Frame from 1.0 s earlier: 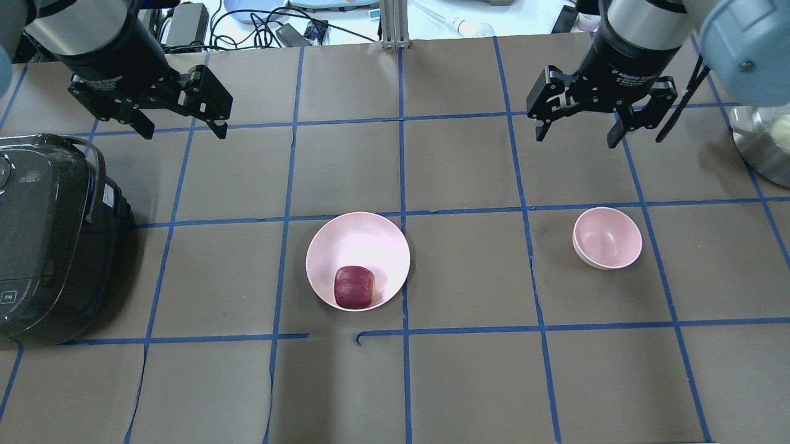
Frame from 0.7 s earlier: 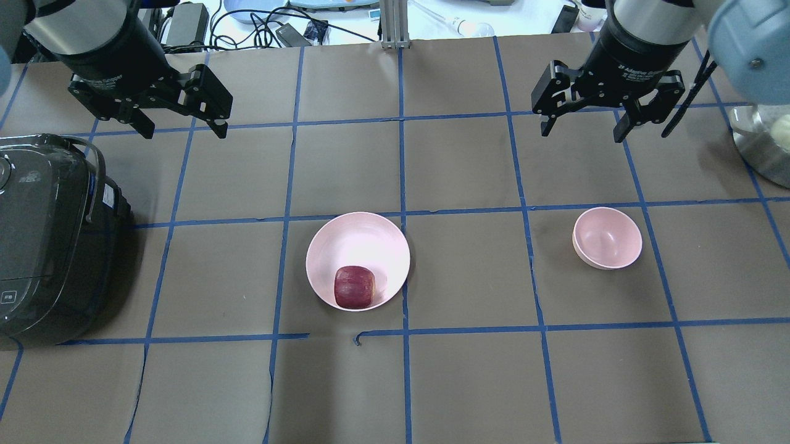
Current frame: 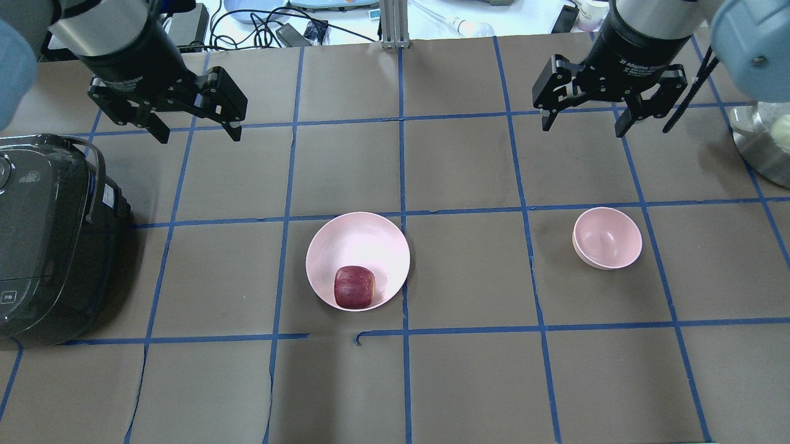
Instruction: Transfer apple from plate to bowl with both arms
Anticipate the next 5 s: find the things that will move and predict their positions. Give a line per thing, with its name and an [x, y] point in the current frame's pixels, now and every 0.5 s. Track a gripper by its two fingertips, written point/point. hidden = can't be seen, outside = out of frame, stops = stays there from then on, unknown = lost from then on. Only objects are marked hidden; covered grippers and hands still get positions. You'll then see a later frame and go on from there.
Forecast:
dark red apple: [354, 286] [354, 286] [354, 286] [354, 286] [354, 286] [354, 286] [356, 274] [350, 236] [343, 201] [340, 196] [339, 195]
small pink bowl: [607, 238] [607, 238] [607, 238] [607, 238] [607, 238] [607, 238] [607, 238] [605, 238] [603, 237] [581, 226] [527, 206]
robot's left gripper: [172, 140]/[239, 137] [250, 191]/[314, 186] [307, 254]/[362, 248] [325, 280]/[376, 275] [330, 282]/[378, 279] [334, 288]/[378, 286] [341, 276]/[377, 275] [336, 228]/[375, 225] [327, 203]/[367, 197] [321, 196]/[363, 190] [320, 197]/[362, 190]
robot's right gripper: [549, 125]/[616, 131] [550, 126]/[617, 132] [554, 125]/[621, 131] [573, 122]/[640, 130] [595, 135]/[657, 143] [626, 167]/[679, 170] [620, 213]/[668, 215] [610, 235]/[651, 237] [624, 240]/[631, 241] [627, 223]/[629, 223] [567, 207]/[570, 207]

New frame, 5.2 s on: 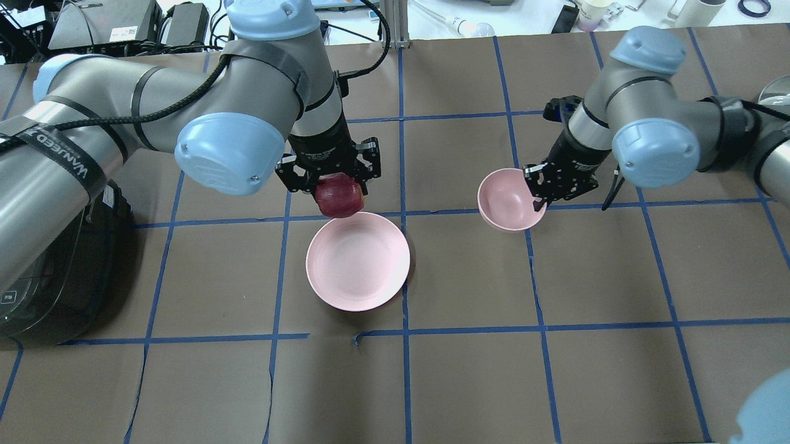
dark red apple: [338, 195] [345, 201] [355, 207] [383, 215] [426, 221] [464, 226] [474, 229] stops
small pink bowl: [511, 200] [485, 222] [479, 230] stops
robot's left gripper: [322, 198]/[363, 191] [327, 205]/[368, 196] [342, 216]/[381, 205] [365, 221]/[404, 208] [399, 227]/[435, 210] [455, 238]/[485, 217] [466, 251]/[495, 232] [459, 245]/[501, 222] [421, 203]/[472, 186] [329, 182]/[394, 176] [209, 160]/[278, 157]
robot's right gripper: [543, 208]/[545, 208] [511, 230]/[514, 231] [507, 238]/[510, 239] [500, 240]/[515, 242] [526, 188]/[572, 194] [586, 158]/[639, 165] [598, 153]/[654, 159] [604, 142]/[661, 149] [605, 112]/[667, 118] [551, 123]/[617, 128] [531, 137]/[597, 139]

